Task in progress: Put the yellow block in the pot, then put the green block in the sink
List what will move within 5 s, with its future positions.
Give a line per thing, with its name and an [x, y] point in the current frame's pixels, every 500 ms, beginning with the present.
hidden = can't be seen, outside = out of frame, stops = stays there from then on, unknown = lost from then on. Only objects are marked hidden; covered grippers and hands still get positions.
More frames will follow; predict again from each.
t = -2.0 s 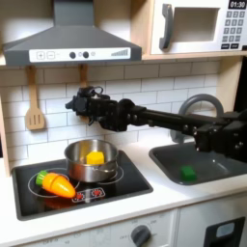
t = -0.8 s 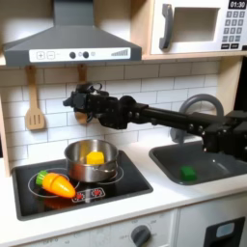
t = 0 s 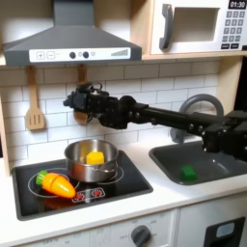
wooden spoon: [81, 94] [81, 94] [82, 94] [82, 94] [82, 94] [84, 94] [85, 94] [87, 95] [88, 95] [87, 93] [90, 91]
gripper: [84, 97] [81, 96] [79, 100] [78, 99] [81, 98] [82, 97] [85, 97] [88, 98] [89, 98] [88, 97] [89, 92]

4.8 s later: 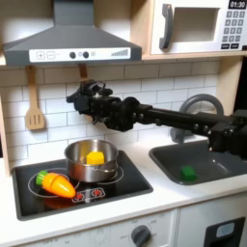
wooden spoon: [86, 90] [95, 93] [99, 106] [100, 112] [101, 118] [95, 121] [82, 118] [77, 122] [85, 124] [95, 128] [99, 126]
gripper: [87, 92] [95, 95] [100, 110] [100, 119] [104, 122] [97, 126] [80, 122] [75, 126] [85, 130] [97, 132] [103, 131]

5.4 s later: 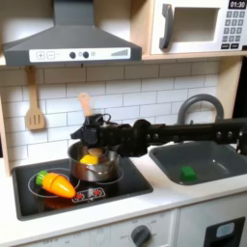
wooden spoon: [90, 125] [80, 124] [90, 131] [100, 131] [96, 127] [89, 110] [81, 99] [83, 99] [84, 96] [86, 94] [85, 93]
gripper: [92, 130] [81, 128] [95, 133] [104, 135] [97, 134] [91, 115] [83, 104] [84, 103] [85, 99] [88, 96] [87, 97]

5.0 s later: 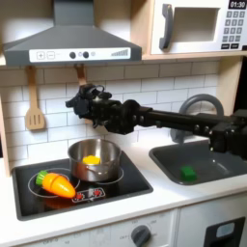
wooden spoon: [85, 93] [84, 95] [85, 97] [86, 97] [87, 95] [88, 92] [88, 89] [88, 89] [89, 91] [89, 94] [87, 96]
gripper: [87, 97] [85, 99] [86, 100] [88, 101] [90, 99] [89, 95] [91, 91] [91, 92] [90, 93] [90, 98] [88, 99]

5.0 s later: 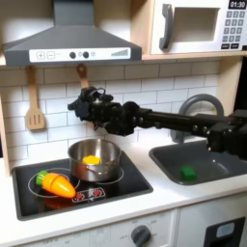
wooden spoon: [87, 96] [85, 94] [84, 93] [84, 93] [85, 94] [88, 95] [88, 91] [87, 90] [86, 93] stops
gripper: [88, 99] [87, 96] [85, 97] [86, 97] [89, 98] [91, 99] [90, 95] stops

